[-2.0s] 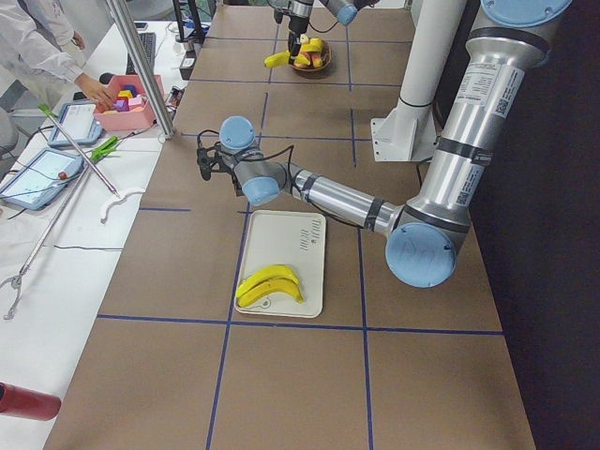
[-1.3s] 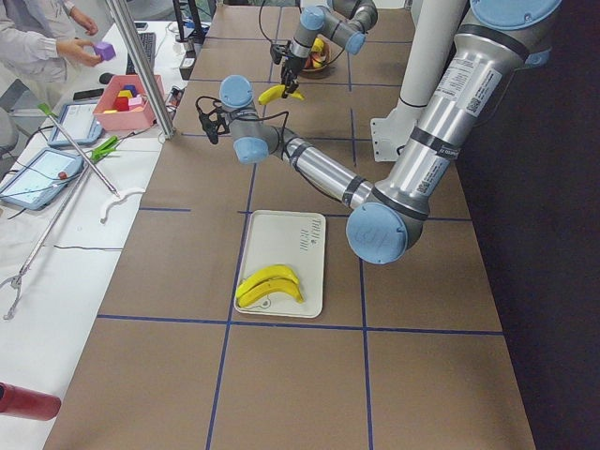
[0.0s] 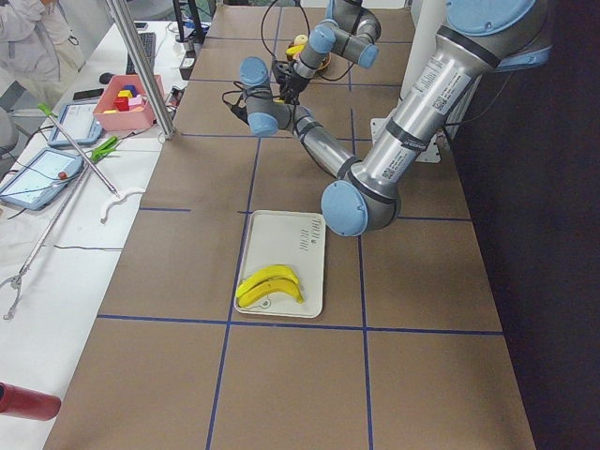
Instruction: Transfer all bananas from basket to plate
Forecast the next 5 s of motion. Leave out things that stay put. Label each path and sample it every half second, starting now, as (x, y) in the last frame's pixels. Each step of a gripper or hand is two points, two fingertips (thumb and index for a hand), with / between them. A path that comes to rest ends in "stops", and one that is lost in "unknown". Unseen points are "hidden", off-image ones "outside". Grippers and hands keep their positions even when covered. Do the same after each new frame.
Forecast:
yellow banana: (279, 102) (279, 103) (280, 104) (280, 105) (281, 105) (281, 106) hidden hidden hidden (272, 251) (270, 257)
robot's left gripper: (273, 118)/(256, 105) (278, 119)/(262, 107) (275, 120)/(261, 109) (274, 121)/(261, 111) (271, 120)/(264, 114) (271, 121)/(264, 115) (267, 135)/(260, 130) (255, 166)/(249, 159) (256, 213)/(251, 204) (261, 248)/(257, 239) (264, 259)/(260, 250)
robot's right gripper: (281, 113)/(278, 105) (280, 113)/(278, 105) (283, 115)/(280, 107) (284, 115)/(281, 107) (285, 114)/(281, 105) (289, 114)/(282, 97) (289, 104)/(282, 90) (281, 95)/(275, 81) (278, 81)/(272, 68) stops

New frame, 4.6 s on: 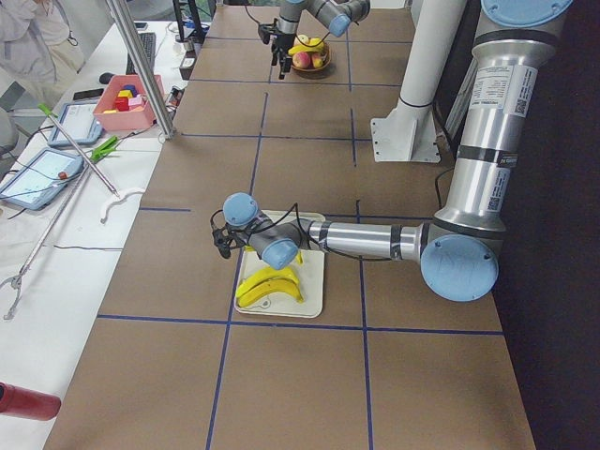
yellow banana: (272, 251) (270, 260) (268, 263) (268, 258) stops
purple block: hidden hidden hidden hidden hidden hidden hidden hidden (83, 50) (105, 72) (127, 94)
hand on the left: outside outside (68, 1)/(73, 6) (68, 0)/(73, 5) (70, 1)/(75, 7) (72, 2)/(77, 9) (70, 14)/(78, 22) (66, 32)/(77, 41) (69, 49)/(80, 59) (80, 66)/(89, 77) (92, 83)/(97, 94)
robot's left gripper: (262, 252)/(258, 243) (264, 260)/(260, 251) (261, 265)/(252, 244) (247, 239)/(237, 214) (239, 212)/(232, 186) (242, 212)/(237, 186) (244, 212)/(239, 187) stops
robot's right gripper: (281, 78)/(274, 66) (281, 78)/(274, 66) (282, 78)/(275, 65) (295, 64)/(288, 52) (310, 49)/(305, 37) (315, 46)/(311, 34) (316, 45)/(311, 33) (314, 46)/(308, 33) (313, 48)/(307, 35) (314, 50)/(308, 38) (314, 52)/(309, 40)

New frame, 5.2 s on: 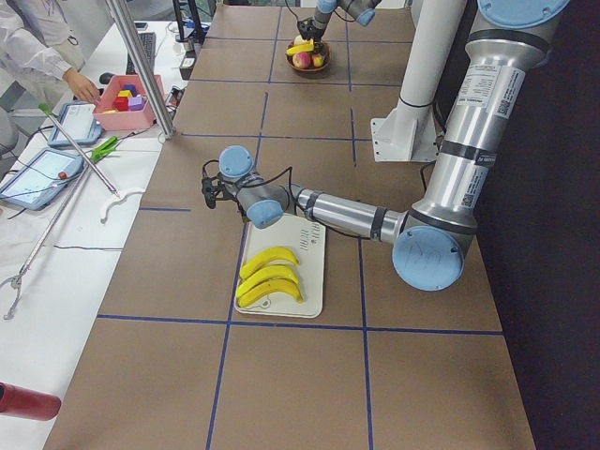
yellow banana: (304, 48) (303, 48) (302, 44) (300, 39) (295, 51) (289, 64) (283, 80) (274, 101) (269, 114) stops
hand on the left: (97, 90)/(100, 101) (108, 98)/(110, 109) outside outside outside outside outside outside outside outside outside
robot's left gripper: (246, 216)/(240, 191) (246, 216)/(240, 191) (246, 216)/(240, 191) (246, 215)/(241, 191) (245, 210)/(240, 185) (239, 188)/(233, 163) (243, 158)/(242, 134) (247, 138)/(248, 114) (254, 126)/(256, 103) (260, 124)/(261, 102) (261, 119)/(261, 110)
robot's right gripper: (314, 52)/(309, 40) (313, 50)/(310, 44) (312, 45)/(309, 40) (309, 40)/(306, 35) (299, 54)/(297, 49) (295, 66)/(294, 62) (289, 91)/(288, 89) (277, 112)/(277, 111) (277, 119)/(277, 118) stops

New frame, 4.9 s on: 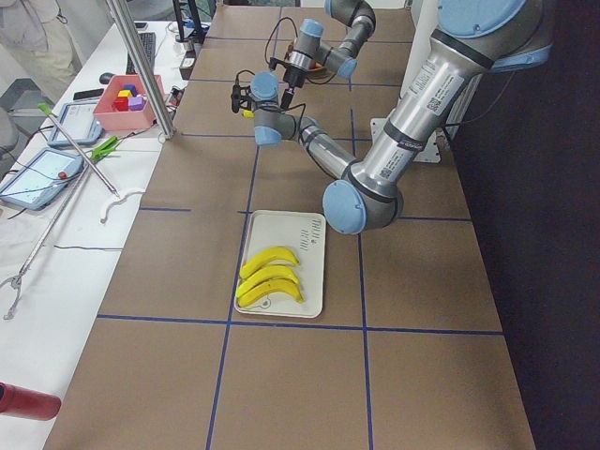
yellow banana: (269, 115) (269, 124) (268, 132) (268, 141) (266, 162) (267, 192) (270, 230) (271, 238) (272, 241) (272, 244) hidden
robot's left gripper: (261, 119)/(261, 109) (261, 119)/(262, 111) (260, 119)/(261, 112) (261, 139)/(261, 131) (255, 165)/(253, 158) (259, 208)/(255, 201) (261, 241)/(257, 234) (260, 247)/(253, 236) (250, 247)/(239, 224) (229, 264)/(229, 236) (225, 296)/(235, 265)
robot's right gripper: (278, 119)/(278, 119) (278, 119)/(278, 118) (279, 115)/(279, 114) (274, 109)/(275, 107) (271, 96)/(273, 90) (282, 72)/(280, 61) (286, 64)/(283, 53) (287, 64)/(283, 53) (286, 60)/(282, 49) (282, 39)/(278, 29) (285, 17)/(280, 8)

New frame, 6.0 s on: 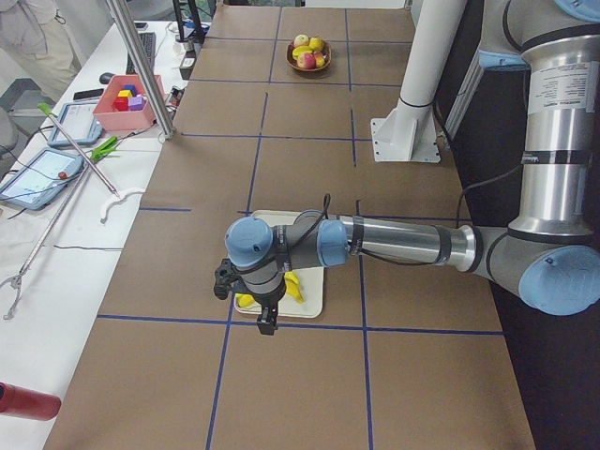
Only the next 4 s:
hand on the left: outside outside outside outside outside outside (61, 23)/(68, 36) (73, 38)/(82, 48) (85, 54)/(96, 62)
hand on the right: outside outside outside outside outside outside (82, 6)/(89, 13) (74, 19)/(80, 26) (65, 33)/(71, 39)

